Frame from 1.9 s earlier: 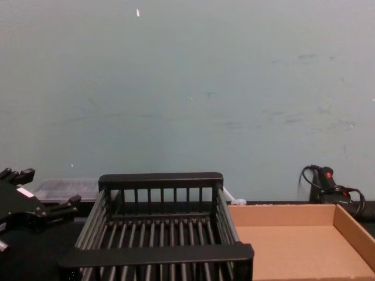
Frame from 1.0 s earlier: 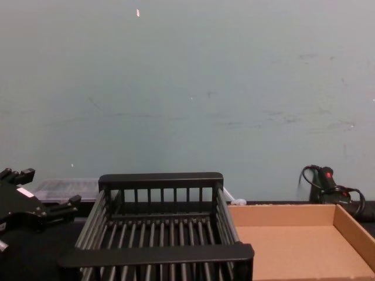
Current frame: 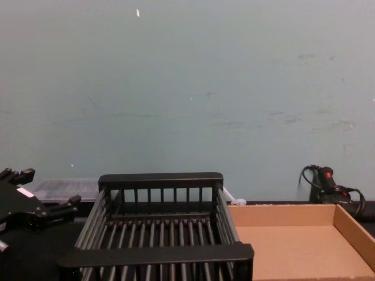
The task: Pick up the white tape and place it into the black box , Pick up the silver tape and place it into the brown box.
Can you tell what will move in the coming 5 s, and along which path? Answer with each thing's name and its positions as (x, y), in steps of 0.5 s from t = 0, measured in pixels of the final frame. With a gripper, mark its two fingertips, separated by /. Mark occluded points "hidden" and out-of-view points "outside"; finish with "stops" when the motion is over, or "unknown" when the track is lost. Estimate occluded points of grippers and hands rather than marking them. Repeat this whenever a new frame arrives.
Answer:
white tape roll: hidden hidden hidden (370, 273) (348, 243) (302, 217) (253, 201) (221, 207) (209, 228) (197, 250) (191, 261)
right gripper: outside outside outside outside (353, 219)/(358, 214) (312, 201)/(317, 195) (263, 184)/(269, 178) (231, 180)/(238, 173) (219, 181)/(228, 172) (206, 183)/(218, 171) (196, 185)/(216, 168)

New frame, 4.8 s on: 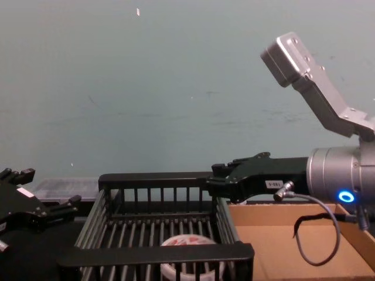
right gripper: (199, 183)/(214, 170) (193, 188)/(220, 166) (193, 189)/(227, 163) (228, 188)/(261, 160) (266, 235)/(293, 205) (299, 280)/(320, 257) (311, 280)/(333, 280) outside outside outside outside

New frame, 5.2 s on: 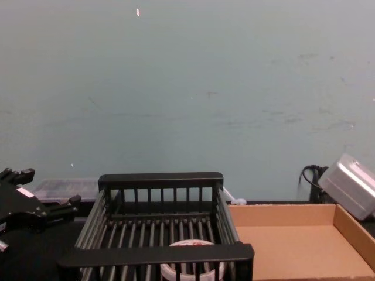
silver tape roll: hidden hidden hidden hidden hidden hidden (312, 277) (327, 244) (324, 236) (322, 237) (321, 250)
right gripper: outside outside outside outside outside outside (309, 266)/(317, 259) (326, 231)/(332, 226) (323, 224)/(330, 219) (319, 221)/(330, 215) (315, 224)/(334, 212)

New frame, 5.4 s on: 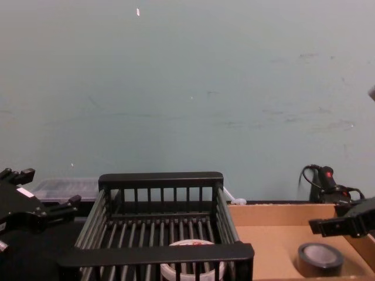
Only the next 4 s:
right gripper: (311, 227)/(337, 211) (309, 228)/(341, 209) (319, 203)/(362, 177) (340, 192)/(374, 164) (349, 199)/(374, 172) stops

